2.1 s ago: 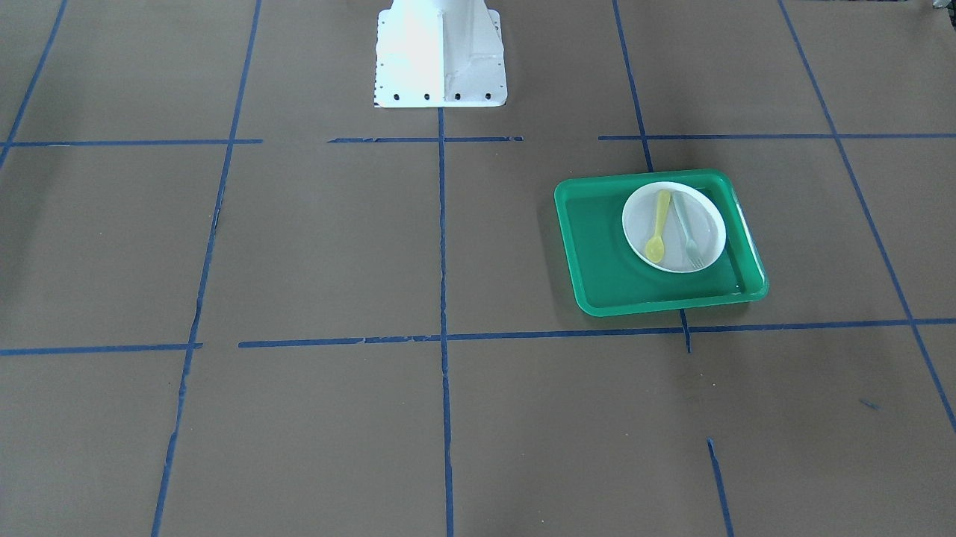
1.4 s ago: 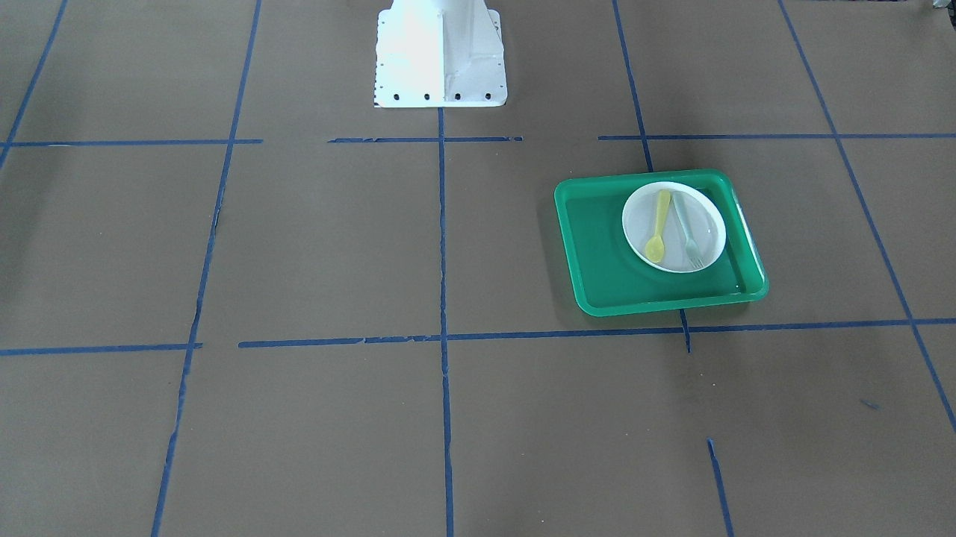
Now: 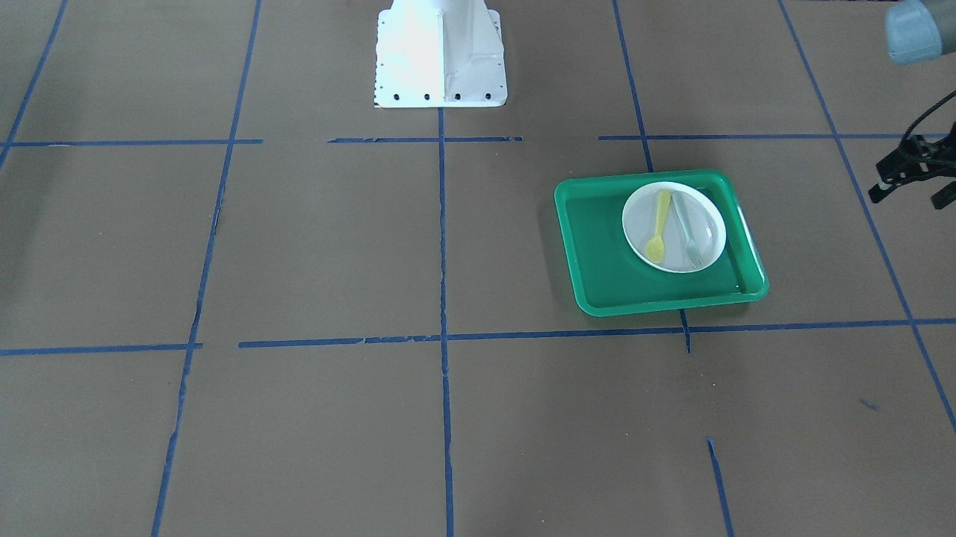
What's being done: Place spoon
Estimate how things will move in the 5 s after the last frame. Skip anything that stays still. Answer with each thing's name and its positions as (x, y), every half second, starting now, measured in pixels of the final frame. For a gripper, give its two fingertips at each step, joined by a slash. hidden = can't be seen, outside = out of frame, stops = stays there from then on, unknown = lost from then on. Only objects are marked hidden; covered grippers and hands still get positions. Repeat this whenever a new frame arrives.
yellow plastic spoon: (659, 228) (659, 228) (659, 228) (659, 228) (659, 228) (659, 228) (659, 228) (659, 228) (664, 223) (671, 216) (678, 209)
robot's left gripper: (932, 206)/(874, 199) (792, 209)/(737, 206) (699, 227)/(650, 229) (677, 240)/(634, 241) (674, 240)/(639, 240) (677, 238)/(644, 238) (675, 238)/(643, 238) (673, 238)/(643, 237) (668, 238)/(646, 237) (660, 237)/(653, 237) (676, 218)/(669, 218)

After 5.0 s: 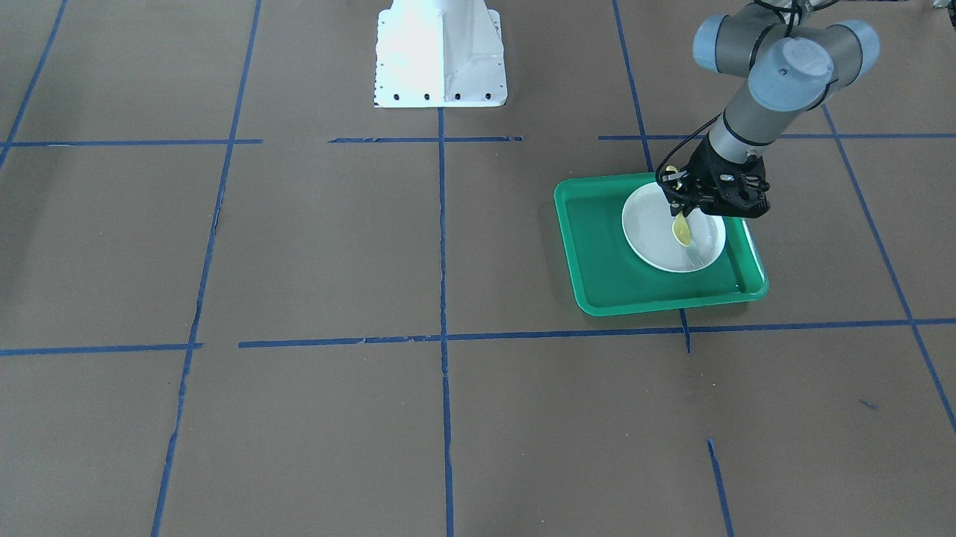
yellow plastic spoon: (678, 209) (687, 207) (659, 217) (625, 227) (603, 235) stops
robot's left gripper: (679, 217)/(672, 216) (688, 215)/(680, 215) (634, 225)/(626, 226) (608, 238)/(601, 238) (604, 241)/(597, 241) (603, 242)/(596, 242) (607, 241)/(588, 241) (651, 222)/(599, 221) (759, 225)/(696, 218) (928, 231)/(857, 222) outside

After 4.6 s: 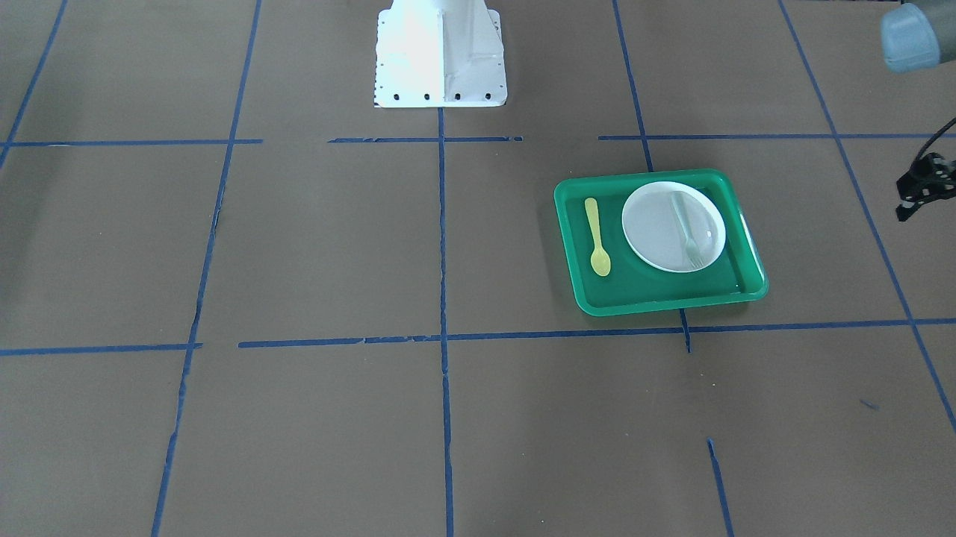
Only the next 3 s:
robot's left gripper: outside/(898, 218) outside outside outside stops

